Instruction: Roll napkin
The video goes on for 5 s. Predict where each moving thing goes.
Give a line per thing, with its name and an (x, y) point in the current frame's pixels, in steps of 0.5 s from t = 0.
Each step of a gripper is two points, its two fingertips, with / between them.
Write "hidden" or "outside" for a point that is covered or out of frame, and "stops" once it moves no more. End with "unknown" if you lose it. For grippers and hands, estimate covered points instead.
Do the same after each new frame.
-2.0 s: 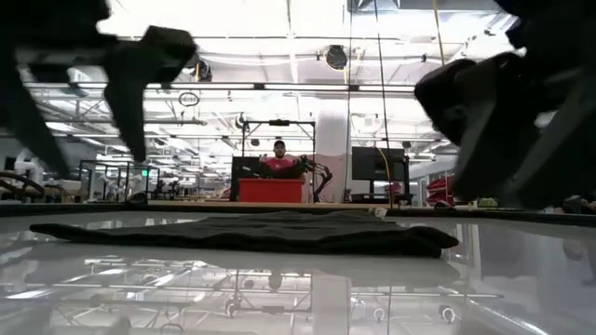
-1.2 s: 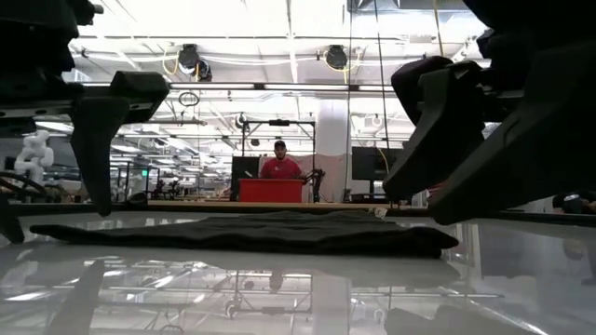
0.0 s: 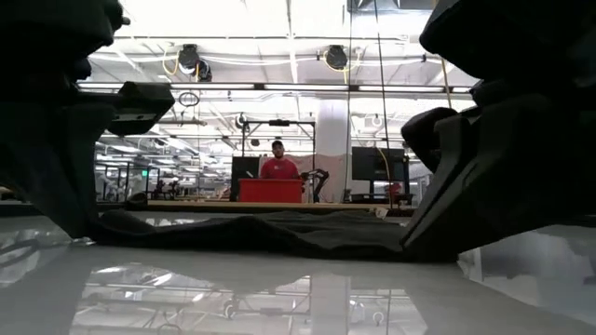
black cloth napkin: (268, 234) (287, 206) (285, 226) (298, 220) (301, 231) (303, 240) (301, 238) (297, 243) (300, 239) (303, 231) (307, 223)
robot's left gripper: (103, 217)/(102, 218) (96, 157)/(95, 157) (85, 220)/(85, 220) (77, 187)/(76, 187) (34, 199)/(33, 199) (88, 168)/(87, 168) (94, 161)/(94, 161) (66, 178)/(65, 178) (28, 214)/(27, 214) outside outside
robot's right gripper: (414, 262)/(412, 261) (468, 178)/(468, 178) (457, 215)/(457, 215) (523, 217)/(521, 218) (590, 209)/(498, 202) outside/(528, 178) (594, 194)/(504, 195) (582, 323)/(517, 296) outside outside outside

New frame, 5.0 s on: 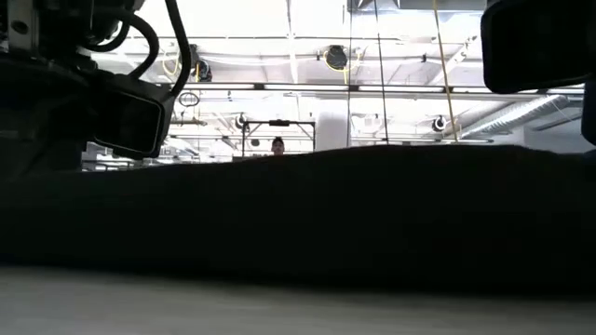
black cloth napkin: (307, 223) (307, 240) (307, 244) (307, 249) (307, 251) (307, 252) (307, 256) (311, 256) (315, 256) (318, 257) (321, 255)
robot's left gripper: outside (25, 225)/(25, 225) (80, 228)/(80, 228) (66, 270)/(66, 236) (92, 185)/(27, 150) (92, 177)/outside (113, 222)/outside (69, 259)/(62, 261) (85, 255)/(84, 256) (99, 248)/(98, 248) (99, 248)/(98, 248)
robot's right gripper: outside (576, 233)/(577, 234) outside outside outside outside outside outside outside outside outside

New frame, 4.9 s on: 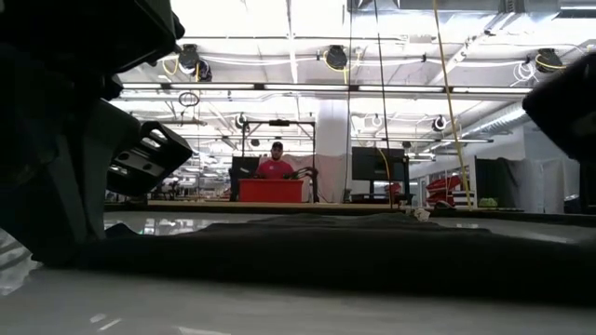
black cloth napkin: (321, 257) (321, 250) (321, 243) (322, 232) (331, 217) (347, 224) (356, 227) (359, 228) (345, 228) (345, 228) (354, 231)
robot's left gripper: (97, 248)/(96, 248) (100, 247)/(100, 247) outside outside (100, 190)/(99, 190) (110, 218)/(110, 218) (141, 189)/(141, 185) (154, 196)/(153, 183) (165, 168)/(140, 113) (122, 54)/outside (119, 167)/(33, 114)

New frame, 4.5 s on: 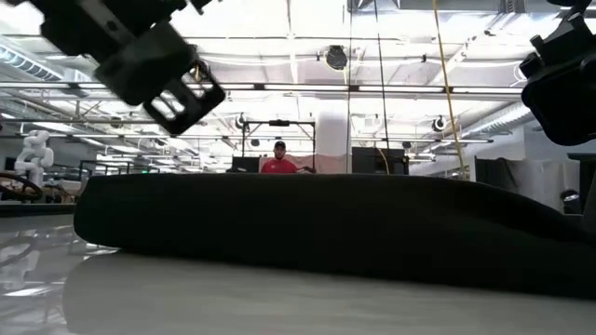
black cloth napkin: (345, 228) (354, 231) (362, 233) (372, 240) (376, 238) (371, 237) (362, 232) (353, 227) (355, 219) (364, 211) (366, 217)
robot's left gripper: (122, 54)/outside (119, 167)/(33, 114) (167, 219)/(104, 199) (188, 244)/(144, 236) (155, 246)/(150, 245) (130, 237)/(127, 236) (138, 213)/(136, 212) (129, 162)/(127, 160) (112, 142)/(111, 140) (186, 182)/(184, 178) (166, 220)/(151, 203)
robot's right gripper: outside outside outside outside outside outside outside/(549, 294) outside outside stops

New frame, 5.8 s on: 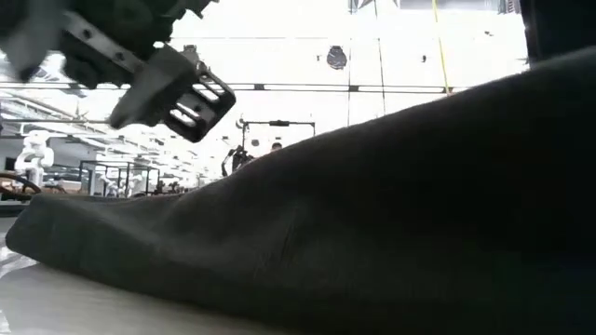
black cloth napkin: (363, 221) (363, 221) (378, 221) (382, 230) (382, 233) (389, 233) (391, 229) (377, 223) (377, 223) (371, 225) (352, 230)
robot's left gripper: (135, 110)/(55, 65) (151, 163)/(22, 123) (172, 233)/(74, 225) (110, 237)/(107, 237) (100, 236)/(99, 236) (126, 232)/(125, 232) (216, 230)/(216, 229) (220, 233)/(220, 233) (222, 232)/(222, 232) (219, 230)/(219, 230) (207, 226)/(207, 226)
robot's right gripper: outside outside outside outside (589, 200)/(590, 218) (450, 243)/(459, 245) (391, 244)/(398, 242) (367, 221)/(374, 220) (399, 116)/(392, 124) (504, 166)/(462, 160) (506, 273)/(465, 240)

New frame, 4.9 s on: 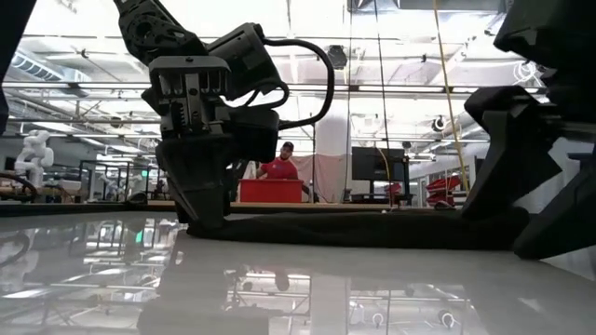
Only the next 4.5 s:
black cloth napkin: (359, 230) (332, 230) (330, 228) (315, 229) (338, 217) (334, 192) (351, 217) (345, 232) (339, 227) (333, 221)
robot's left gripper: (213, 228)/(213, 227) (186, 228)/(185, 228) (185, 227)/(184, 227) (176, 224)/(176, 224) (155, 210)/(155, 209) (130, 170)/(130, 170) (169, 186)/(169, 185) (169, 220)/(167, 218) (168, 227)/(148, 207) (186, 157)/(147, 137)
robot's right gripper: (515, 261)/(467, 227) (484, 249)/(456, 227) (481, 251)/(444, 217) (455, 269)/(443, 257) (517, 232)/(515, 232) (506, 145)/(505, 146) (522, 209)/(521, 213) (502, 247)/(501, 255) (495, 254)/(494, 260) (500, 256)/(499, 262)

